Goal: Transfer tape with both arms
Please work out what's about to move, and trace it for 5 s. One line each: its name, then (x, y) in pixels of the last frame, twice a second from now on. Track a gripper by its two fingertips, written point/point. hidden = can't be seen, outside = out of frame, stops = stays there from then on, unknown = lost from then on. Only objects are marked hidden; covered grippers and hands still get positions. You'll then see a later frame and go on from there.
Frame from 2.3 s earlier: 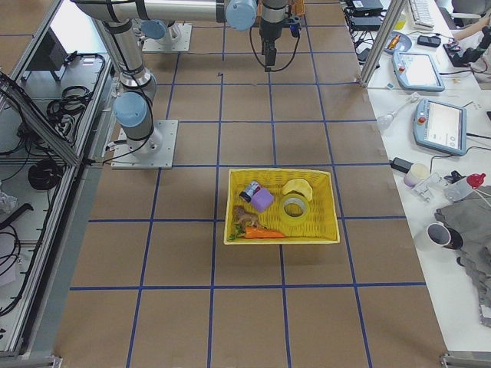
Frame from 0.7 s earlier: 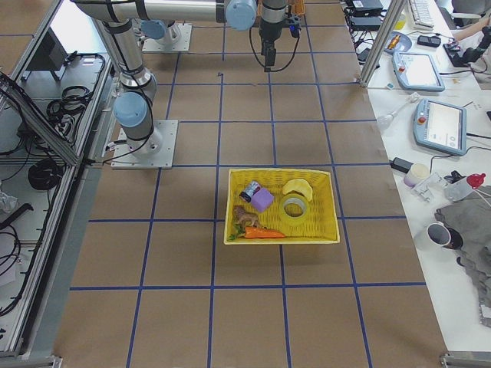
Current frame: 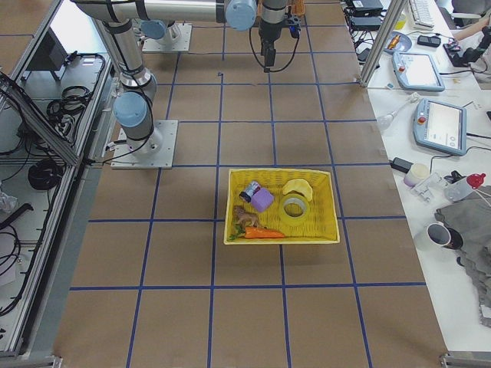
yellow tape roll: (293, 209) (293, 209) (293, 209) (293, 209) (293, 209) (293, 209) (293, 209) (293, 209) (294, 209) (295, 203) (296, 177)
robot's right gripper: (264, 56)/(267, 72) (264, 56)/(266, 72) (263, 56)/(266, 72) (263, 56)/(266, 72) (267, 66)/(269, 82) (282, 108)/(287, 127) (294, 174)/(302, 194) (291, 186)/(298, 206) (287, 188)/(292, 208) (286, 195)/(288, 206) (290, 190)/(291, 195)

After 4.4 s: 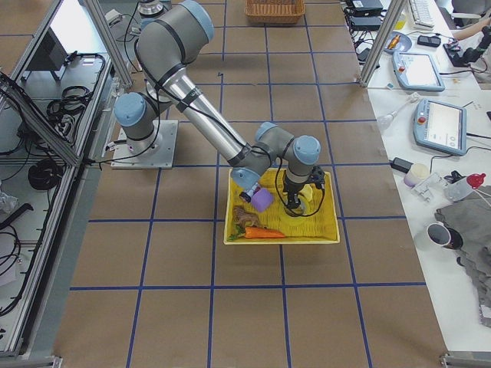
yellow tape roll: (295, 209) (296, 183) (298, 157) (296, 124) (291, 84) (285, 76) (278, 78) (273, 80) stops
robot's left gripper: outside outside outside outside outside outside outside outside outside/(270, 0) (262, 35)/(272, 42) (262, 64)/(276, 70)
robot's right gripper: (286, 192)/(289, 207) (288, 194)/(289, 199) (297, 158)/(298, 162) (294, 97)/(295, 100) (291, 67)/(291, 70) (286, 63)/(285, 66) (279, 67)/(278, 70) (278, 64)/(277, 69) (290, 57)/(288, 70) (278, 60)/(277, 75) (272, 59)/(272, 74)

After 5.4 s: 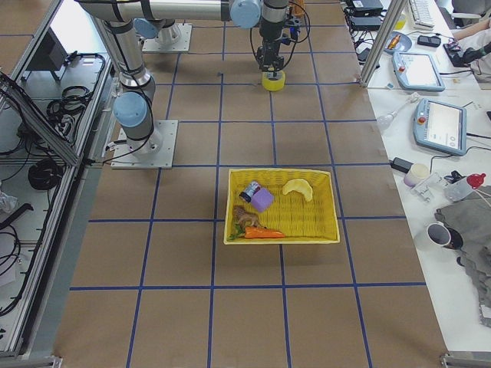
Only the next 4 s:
yellow tape roll: (273, 80) (277, 72) (279, 67) hidden hidden hidden hidden hidden hidden
robot's left gripper: (263, 69)/(276, 75) (269, 70)/(273, 73) (281, 45)/(282, 47) (283, 7)/(283, 9) outside outside/(274, 0) outside outside outside

